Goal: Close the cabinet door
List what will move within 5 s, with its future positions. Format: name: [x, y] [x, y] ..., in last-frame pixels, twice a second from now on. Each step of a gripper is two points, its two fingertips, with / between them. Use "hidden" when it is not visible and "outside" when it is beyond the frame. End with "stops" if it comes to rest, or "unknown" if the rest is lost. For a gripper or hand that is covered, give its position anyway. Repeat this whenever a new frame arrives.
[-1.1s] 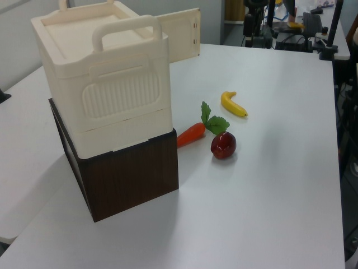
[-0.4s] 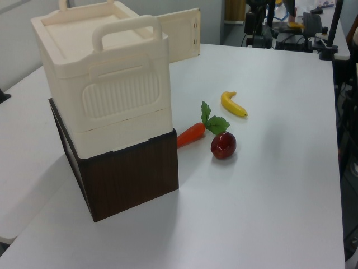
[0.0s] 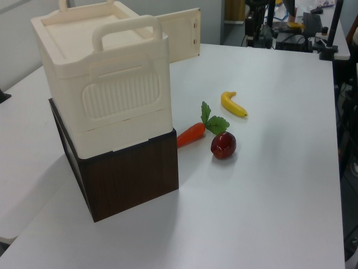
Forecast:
cream plastic cabinet door: [164, 39] [164, 39] [164, 39] [164, 39] [164, 39] [166, 40] [167, 47] [166, 55] hidden hidden hidden
gripper: [256, 41]/[251, 47] [252, 46]/[252, 46] [231, 31]/[231, 31] [207, 1]/[207, 1] [188, 4]/[187, 4] [177, 17]/[177, 17] [171, 31]/[171, 31] [166, 40]/[166, 40] [166, 42]/[166, 41] [187, 60]/[187, 60] [227, 59]/[227, 59]

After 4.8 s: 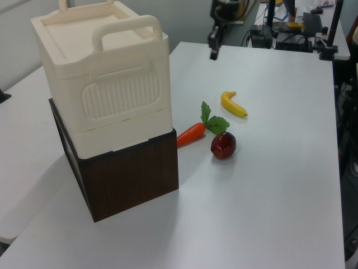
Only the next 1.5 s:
gripper: [215, 60]/[215, 60] [247, 50]/[247, 50] [260, 38]/[258, 41] [262, 33]/[255, 43]

